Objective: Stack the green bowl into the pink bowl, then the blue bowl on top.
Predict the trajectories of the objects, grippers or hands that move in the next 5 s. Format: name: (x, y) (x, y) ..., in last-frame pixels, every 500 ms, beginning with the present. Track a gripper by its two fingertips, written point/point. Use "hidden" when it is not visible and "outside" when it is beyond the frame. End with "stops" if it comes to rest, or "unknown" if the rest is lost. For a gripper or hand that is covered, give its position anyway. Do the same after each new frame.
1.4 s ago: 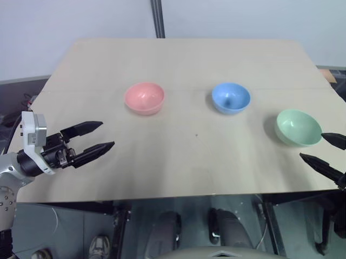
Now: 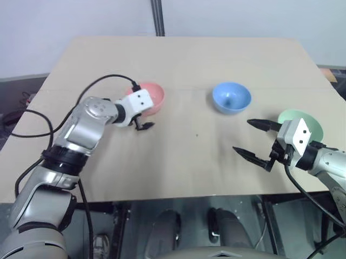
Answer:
pink bowl: (145, 99) (161, 101) (191, 122) (195, 127) stops
green bowl: (299, 128) (299, 128) (299, 128) (297, 128) (301, 124) (229, 110) (197, 121) (193, 125) stops
blue bowl: (231, 98) (231, 98) (231, 98) (231, 98) (231, 98) (231, 98) (231, 98) (227, 98) (233, 93) (212, 92) (201, 106)
left gripper: (147, 105)/(155, 124) (165, 111)/(171, 120) (195, 136)/(195, 144) (195, 119)/(194, 140) (172, 116)/(173, 142) (155, 112)/(161, 134) (149, 113)/(158, 134) (140, 109)/(152, 126) (132, 109)/(147, 125) (135, 109)/(148, 126) (138, 112)/(151, 128)
right gripper: (247, 121)/(232, 147) (250, 124)/(233, 150) (256, 126)/(237, 150) (284, 116)/(259, 133) (286, 120)/(274, 126) (220, 117)/(213, 124) (191, 115)/(184, 134) (223, 103)/(216, 121) (227, 104)/(222, 111) (208, 108)/(201, 116) (224, 115)/(213, 130)

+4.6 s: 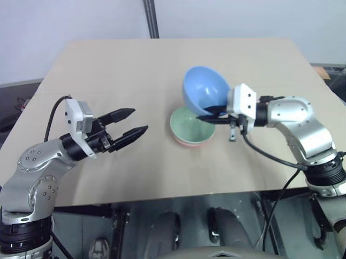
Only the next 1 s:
blue bowl: (206, 92) (200, 109) (195, 123)
left gripper: (136, 110)/(149, 126) (138, 113)/(151, 129) (136, 121)/(150, 138)
right gripper: (203, 109)/(196, 118) (229, 117)/(217, 133) (263, 128)/(247, 149)

